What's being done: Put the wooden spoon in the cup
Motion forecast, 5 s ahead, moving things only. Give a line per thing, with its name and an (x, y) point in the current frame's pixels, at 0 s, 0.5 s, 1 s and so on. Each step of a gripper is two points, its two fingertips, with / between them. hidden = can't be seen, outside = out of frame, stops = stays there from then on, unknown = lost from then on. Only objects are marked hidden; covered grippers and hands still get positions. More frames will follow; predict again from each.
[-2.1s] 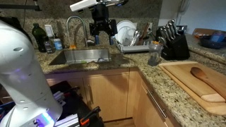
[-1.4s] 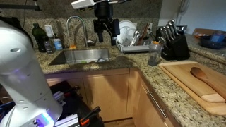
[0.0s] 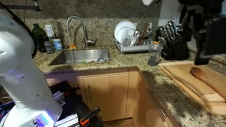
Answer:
wooden spoon: (210, 83) (210, 83) (210, 83) (210, 83) (210, 83) (210, 83) (210, 83) (210, 83) (210, 84) (212, 83) (217, 64)
gripper: (203, 63)/(187, 42) (197, 53)/(190, 37) (198, 72)/(202, 56) (215, 74)/(223, 59) (221, 99)/outside outside (210, 78)/outside (206, 88)/(225, 88) (204, 91)/(221, 91) (208, 92)/(217, 93) (210, 90)/(216, 92)

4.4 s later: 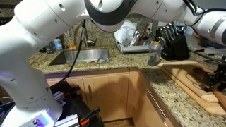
wooden spoon: (211, 87) (216, 68) (220, 49) (223, 31) (221, 20) (225, 4) (225, 3) hidden hidden hidden hidden
gripper: (207, 92)/(217, 93) (210, 92)/(216, 93) (222, 78)/outside outside (225, 38)/outside outside outside outside outside outside outside

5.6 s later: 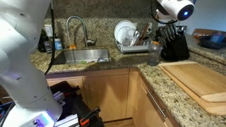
wooden spoon: (165, 16) (146, 13) (145, 16) (144, 11) (147, 10) (153, 3) (176, 2) hidden (158, 1) (158, 1) (160, 1)
gripper: outside (148, 8)/(151, 8) (148, 13)/(151, 13) (143, 15)/(145, 15) (146, 8)/(149, 7) outside outside outside outside outside outside

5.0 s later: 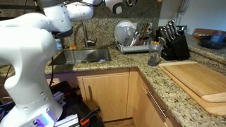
wooden spoon: (160, 1) (156, 3) (156, 3) (156, 9) (157, 16) (159, 18) (161, 20) (162, 18) (164, 17) (164, 16) (162, 18)
gripper: outside outside outside (156, 5)/(158, 5) (157, 17)/(158, 17) (158, 26)/(159, 26) (159, 24)/(160, 24) (162, 22)/(163, 21) (164, 20)/(165, 19) (163, 19)/(165, 18) (159, 23)/(161, 23)

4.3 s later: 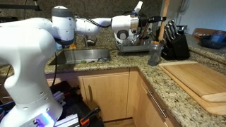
wooden spoon: (165, 16) (163, 17) (161, 19) (159, 20) (158, 19) (158, 19) (158, 21) (158, 23) (158, 29) (158, 37) (163, 40)
gripper: (163, 19)/(165, 18) (160, 23)/(161, 23) (159, 23)/(161, 23) (158, 24)/(159, 24) (161, 15)/(162, 14) (157, 22)/(158, 21) (158, 27)/(159, 27) (157, 28)/(158, 27) (157, 32)/(158, 31) (156, 41)/(157, 41) (154, 39)/(157, 40)

